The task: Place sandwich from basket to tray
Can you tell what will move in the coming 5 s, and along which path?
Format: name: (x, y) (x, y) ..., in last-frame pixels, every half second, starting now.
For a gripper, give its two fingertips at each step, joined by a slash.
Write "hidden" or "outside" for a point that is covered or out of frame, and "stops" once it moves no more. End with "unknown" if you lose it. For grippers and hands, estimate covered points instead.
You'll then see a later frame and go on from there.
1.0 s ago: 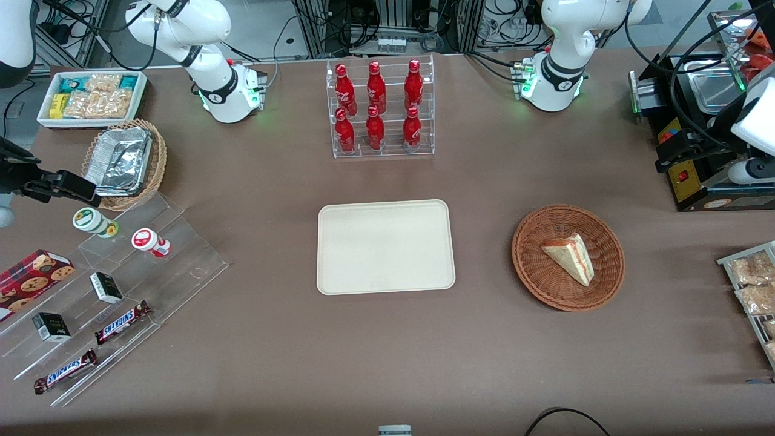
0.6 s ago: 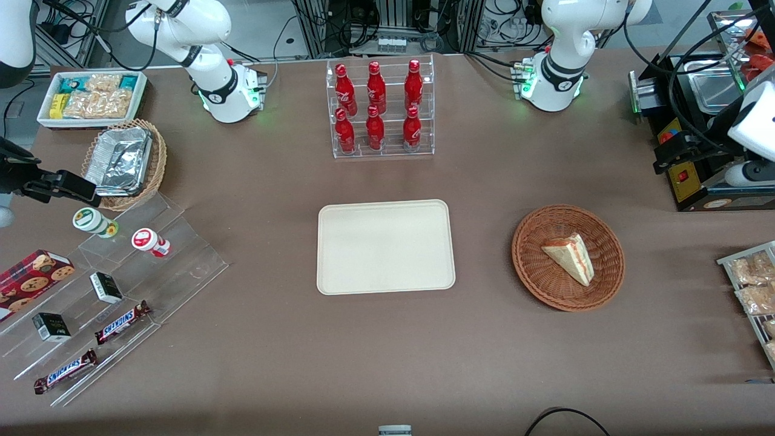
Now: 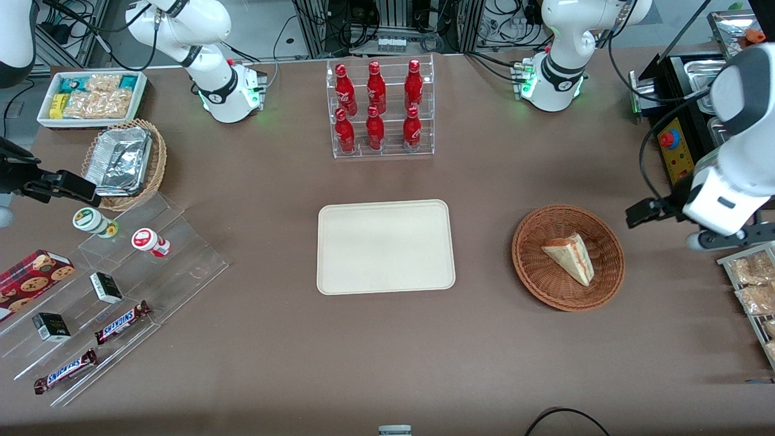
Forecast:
triangular sandwich: (572, 258) (572, 258) (572, 258) (572, 258) (572, 258) (572, 258) (568, 257) (556, 253) (540, 249) (478, 249) (419, 241)
gripper: (631, 223)/(675, 217) (602, 244)/(636, 229) (580, 248)/(608, 232) (570, 251)/(597, 235) (565, 255)/(591, 239) (559, 255)/(585, 239) (563, 253)/(576, 245) (573, 246)/(581, 242) (538, 233)/(545, 231) (472, 230)/(478, 229) (414, 226)/(420, 225)

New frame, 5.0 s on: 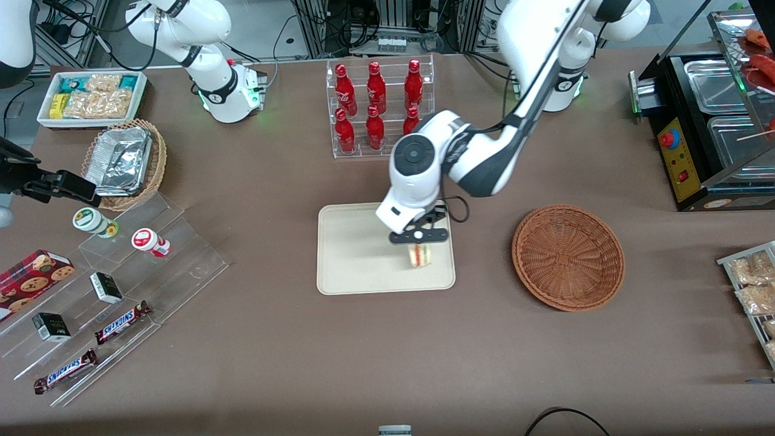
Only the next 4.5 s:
triangular sandwich: (419, 241) (404, 238) (389, 236) stops
gripper: (414, 226)/(420, 225) (392, 224)/(397, 224) (385, 225)/(391, 225) (381, 223)/(389, 223) (367, 227)/(398, 227) (395, 232)/(432, 228) (473, 231)/(514, 219) (559, 214)/(605, 205) (628, 184)/(677, 181) (645, 174)/(695, 170)

